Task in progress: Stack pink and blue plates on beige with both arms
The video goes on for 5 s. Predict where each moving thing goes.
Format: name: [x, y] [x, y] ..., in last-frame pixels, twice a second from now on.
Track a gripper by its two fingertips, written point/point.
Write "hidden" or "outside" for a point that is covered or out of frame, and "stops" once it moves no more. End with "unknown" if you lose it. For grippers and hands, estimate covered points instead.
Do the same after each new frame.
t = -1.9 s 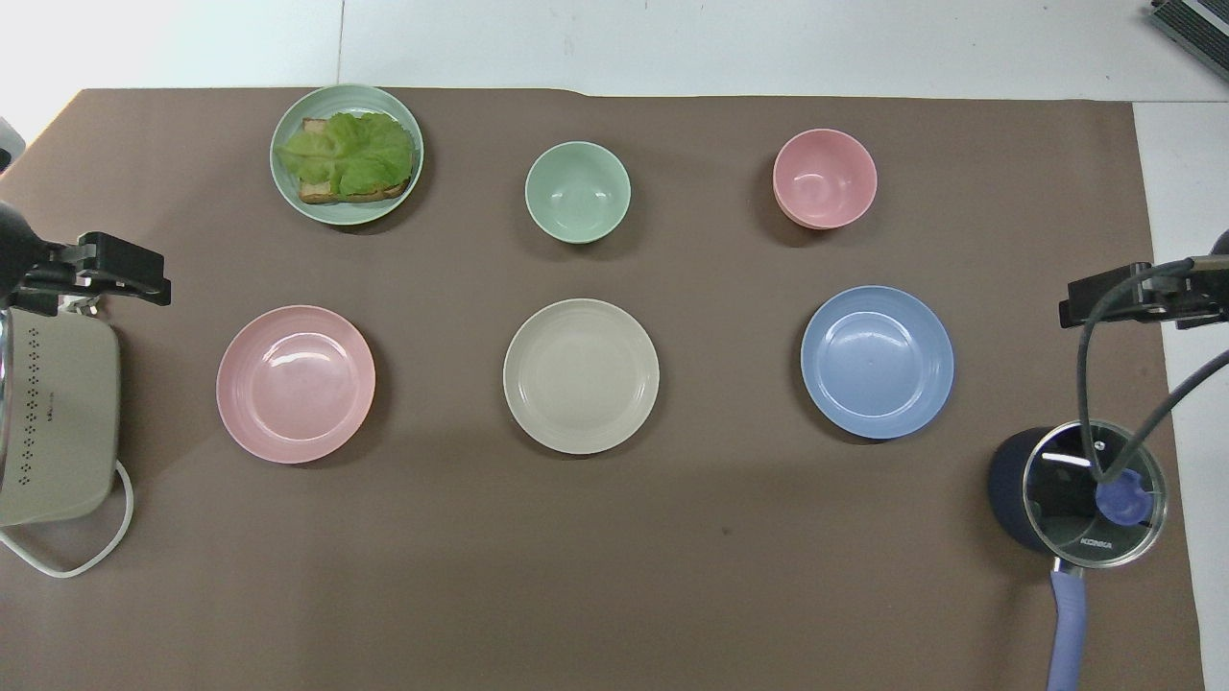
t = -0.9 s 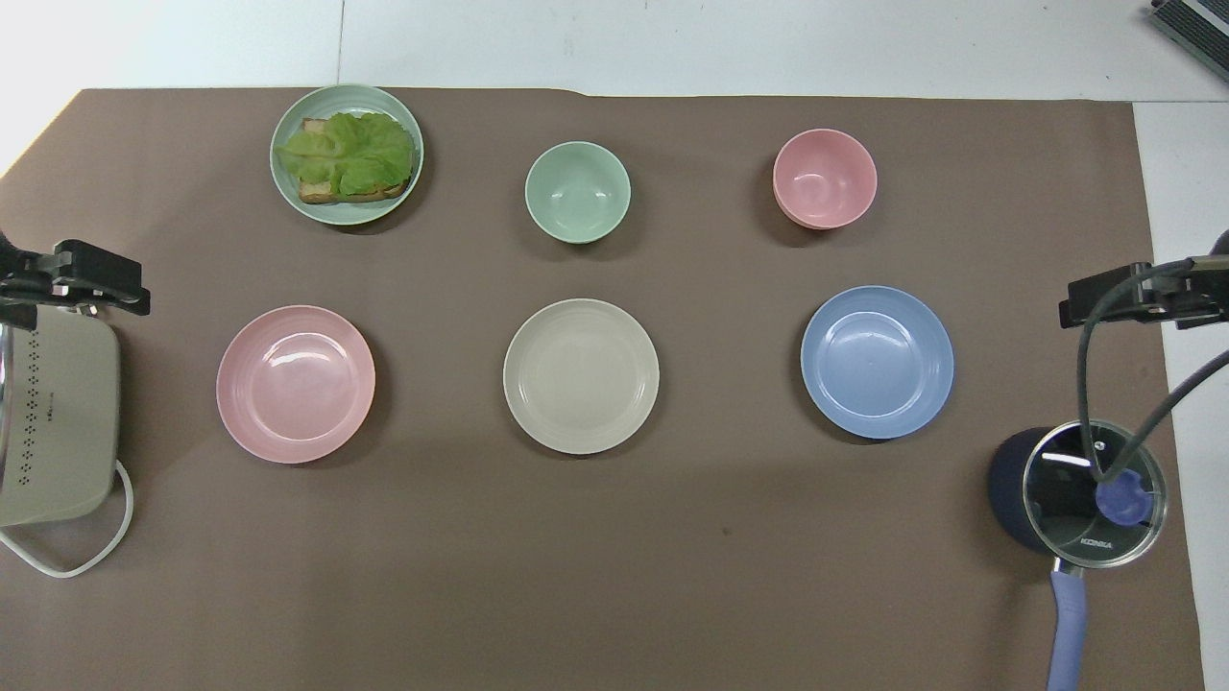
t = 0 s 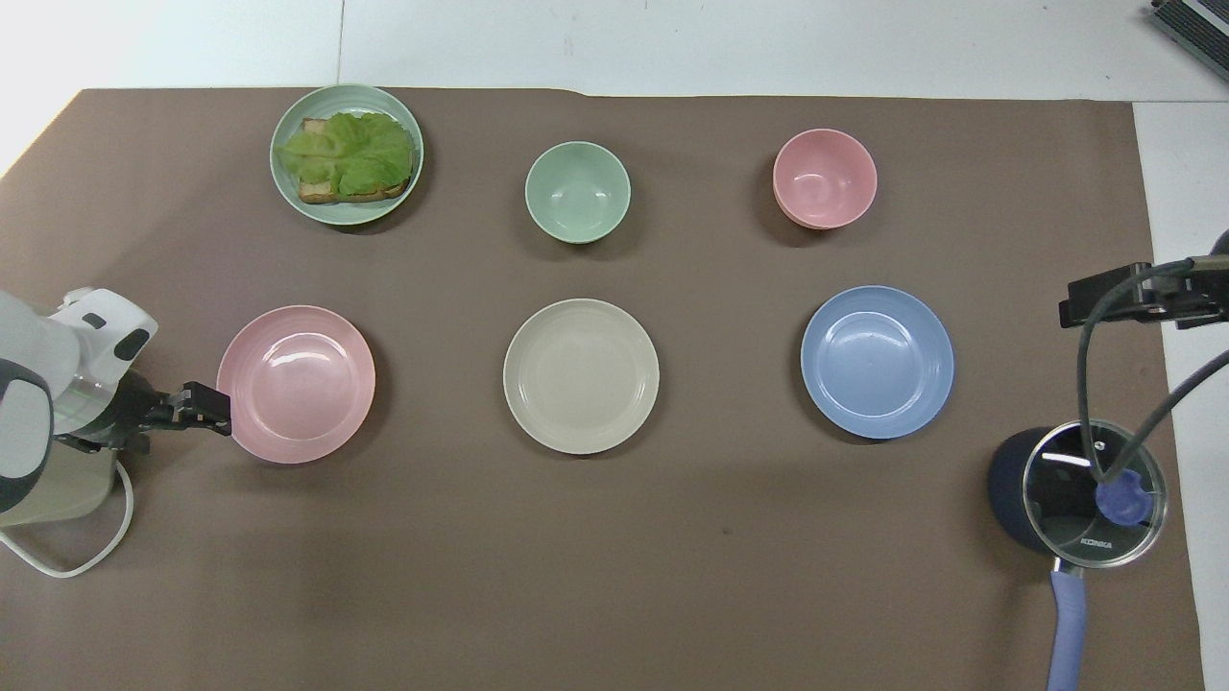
pink plate: [296, 384] [296, 384] [296, 384] [304, 398] [373, 396] [497, 405] [579, 398] [580, 376] stops
robot's left gripper: [218, 423]/[140, 442] [252, 418]/[181, 438] [248, 418]/[211, 432] [228, 425]/[224, 427] [253, 417]/[250, 419] [460, 445]/[456, 446] [507, 422]/[493, 426] [501, 407]/[432, 428] [257, 351]/[170, 357] [153, 338]/[45, 337] [146, 341]/[37, 340]
robot's right gripper: [1179, 316]/[1069, 315] [1179, 316]/[1069, 315] [1179, 316]/[1069, 315] [1179, 316]/[1069, 315] [1179, 316]/[1069, 315] [1180, 316]/[1070, 315] [1197, 311]/[1087, 307] [1155, 293]/[1056, 287] [1049, 304]/[972, 307] [995, 321]/[929, 328] [955, 335]/[931, 338]

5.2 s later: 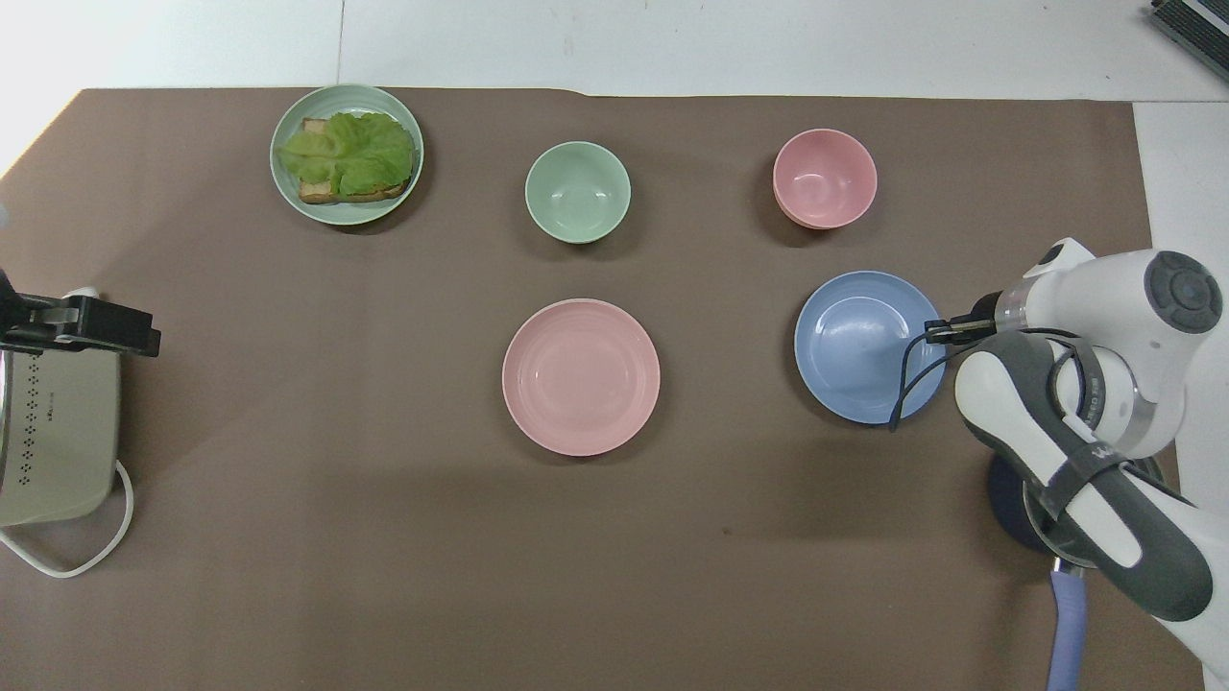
blue plate: [872, 347] [864, 346] [839, 340] [771, 345] [609, 364] [581, 368] stops
robot's right gripper: [941, 336]/[933, 337] [934, 330]/[930, 330] [919, 326]/[916, 326] [799, 347]/[795, 347] [690, 365]/[687, 365] [661, 370]/[658, 370] [666, 374]/[647, 371] [727, 336]/[657, 323] [931, 322]/[847, 297] [1123, 347]/[1014, 321] [1171, 321]/[1057, 302]

